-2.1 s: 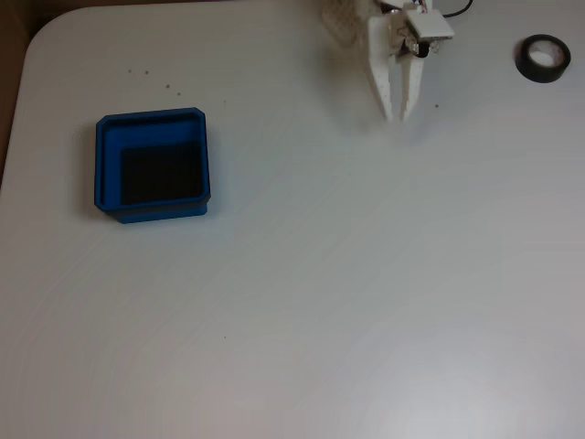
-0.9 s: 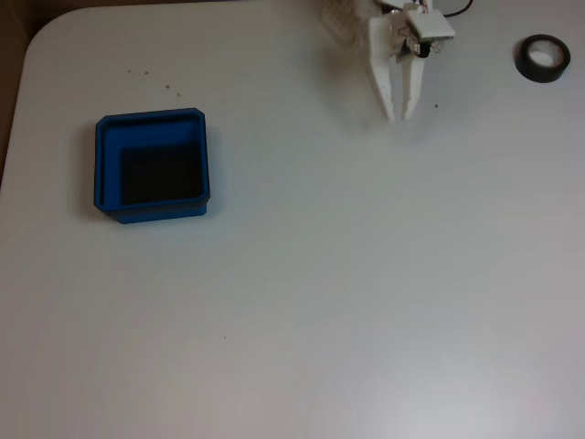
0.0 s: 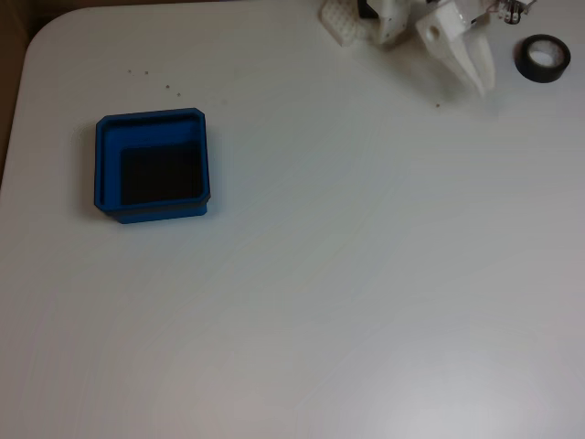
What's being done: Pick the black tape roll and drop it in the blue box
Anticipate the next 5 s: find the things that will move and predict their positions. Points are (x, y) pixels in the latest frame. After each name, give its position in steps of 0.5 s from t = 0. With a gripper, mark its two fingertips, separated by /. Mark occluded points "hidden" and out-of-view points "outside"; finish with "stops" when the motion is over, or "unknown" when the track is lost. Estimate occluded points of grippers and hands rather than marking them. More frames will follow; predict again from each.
white robot gripper: (484, 96)/(492, 88) (507, 77)/(512, 68) (520, 63)/(524, 52) (526, 50)/(530, 40) (530, 38)/(532, 27) (534, 25)/(535, 14) (535, 19)/(536, 8) (532, 22)/(533, 11) (537, 18)/(535, 6) (541, 17)/(536, 4) (544, 18)/(538, 3)

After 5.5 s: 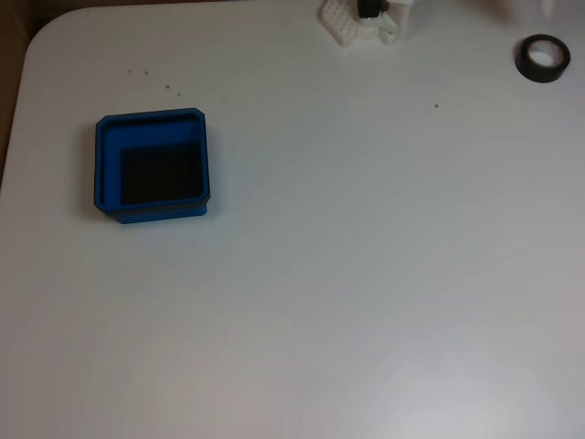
white robot gripper: (547, 18)/(539, 3) (548, 22)/(540, 6) (548, 22)/(540, 7) (546, 24)/(539, 8) (544, 30)/(537, 13) (566, 29)/(556, 13) (550, 32)/(542, 15) (543, 44)/(537, 24) (550, 52)/(543, 32) (545, 54)/(540, 33) (541, 57)/(537, 35)

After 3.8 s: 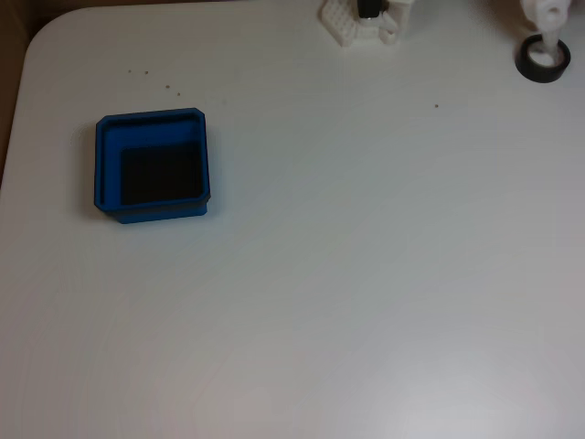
black tape roll: (543, 59) (543, 59) (543, 59) (543, 59) (542, 62) (543, 65) (553, 60) (576, 40) (583, 22) (558, 55) (515, 122)
white robot gripper: (551, 51)/(544, 31) (547, 54)/(541, 33) (543, 56)/(538, 34) (541, 57)/(537, 35) (542, 57)/(538, 39) (541, 57)/(539, 44) (550, 52)/(547, 39) (574, 33)/(570, 21) outside outside (525, 115)/(537, 95)

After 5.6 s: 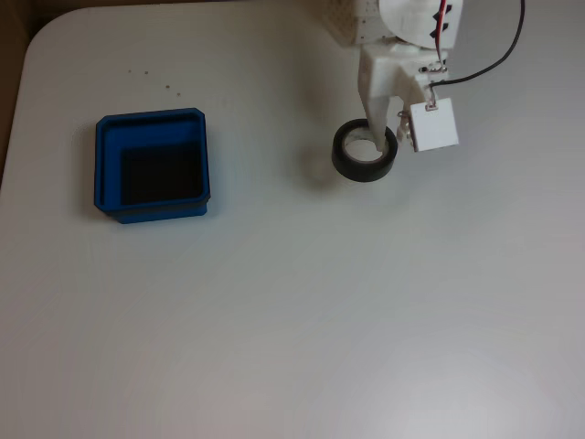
black tape roll: (365, 150) (274, 129) (245, 129) (216, 128) (186, 128) (163, 136) (159, 139) (154, 146) (154, 146) (168, 174) (168, 173)
white robot gripper: (381, 151)/(401, 136) (292, 129)/(313, 120) (261, 130)/(280, 125) (229, 131)/(248, 130) (198, 132)/(216, 135) (175, 146)/(191, 155) (171, 149)/(186, 159) (166, 156)/(181, 166) (166, 156)/(181, 166) (167, 157)/(185, 169) (167, 157)/(188, 171)

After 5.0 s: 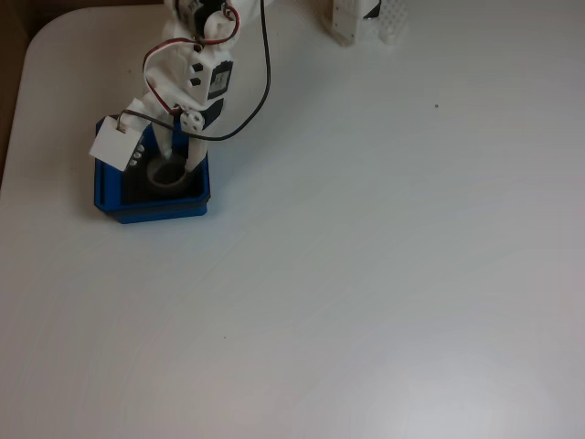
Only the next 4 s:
white robot gripper: (167, 157)/(188, 171) (150, 126)/(174, 142) (176, 57)/(199, 70) (202, 46)/(223, 61) (240, 62)/(261, 76) (275, 92)/(298, 101) (328, 114)/(351, 118) (365, 118)/(383, 119) (388, 121)/(402, 120)

